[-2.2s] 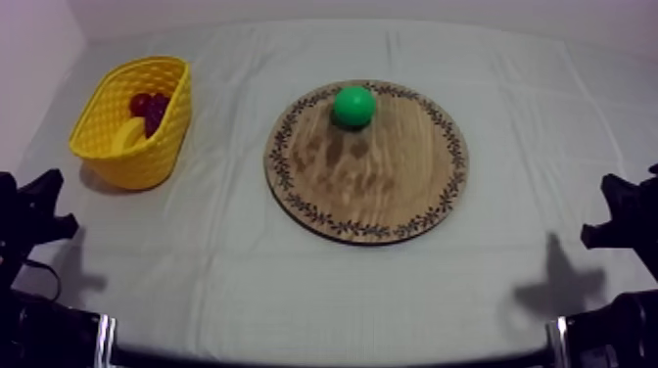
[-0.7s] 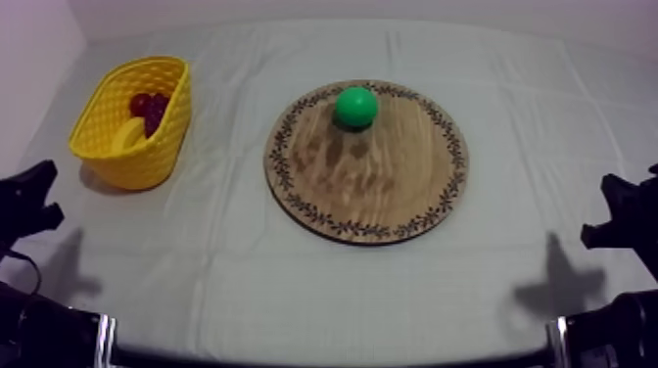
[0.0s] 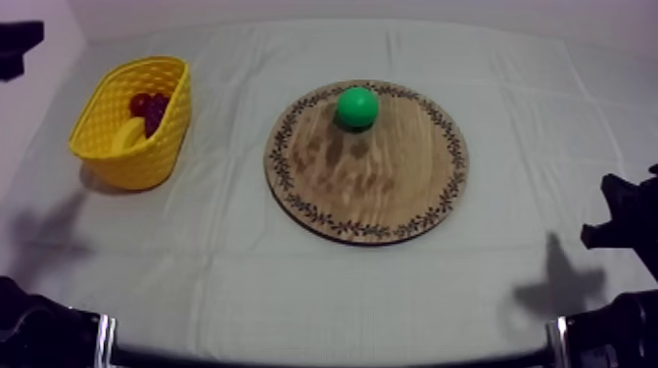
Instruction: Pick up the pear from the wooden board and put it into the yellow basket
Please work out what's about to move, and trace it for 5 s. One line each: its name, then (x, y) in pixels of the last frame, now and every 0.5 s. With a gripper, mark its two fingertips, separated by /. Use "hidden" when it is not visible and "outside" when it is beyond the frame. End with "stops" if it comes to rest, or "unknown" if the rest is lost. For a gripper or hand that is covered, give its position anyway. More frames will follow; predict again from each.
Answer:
robot's left gripper: (45, 33)/(45, 33) outside outside outside outside (291, 4)/(348, 7) (290, 16)/(352, 19) (303, 69)/(360, 76) (322, 95)/(377, 101) (334, 96)/(381, 100) (335, 108)/(380, 113)

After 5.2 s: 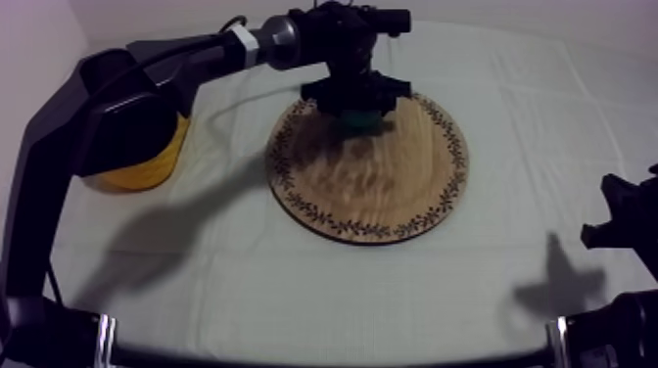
green pear: (361, 107) (339, 74) (318, 42) (236, 12) (135, 1) (98, 26) (95, 67) (115, 114) (134, 143) (138, 149) (138, 149)
robot's left gripper: (336, 111)/(380, 116) (340, 110)/(380, 116) (319, 66)/(361, 69) (225, 15)/(269, 13) outside (67, 36)/(108, 30) (81, 87)/(122, 85) (89, 92)/(130, 92) (80, 85)/(140, 83) (94, 72)/(108, 71) (73, 83)/(73, 83)

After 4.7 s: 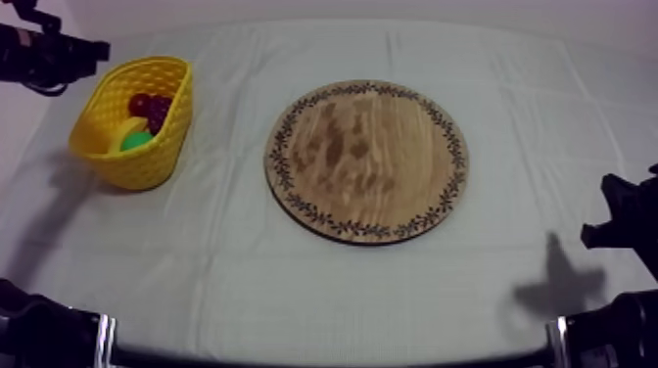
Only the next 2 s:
robot's left gripper: (91, 73)/(93, 73) (61, 98)/(61, 98) (51, 153)/(51, 153) (59, 178)/(59, 178) (59, 181)/(59, 181)

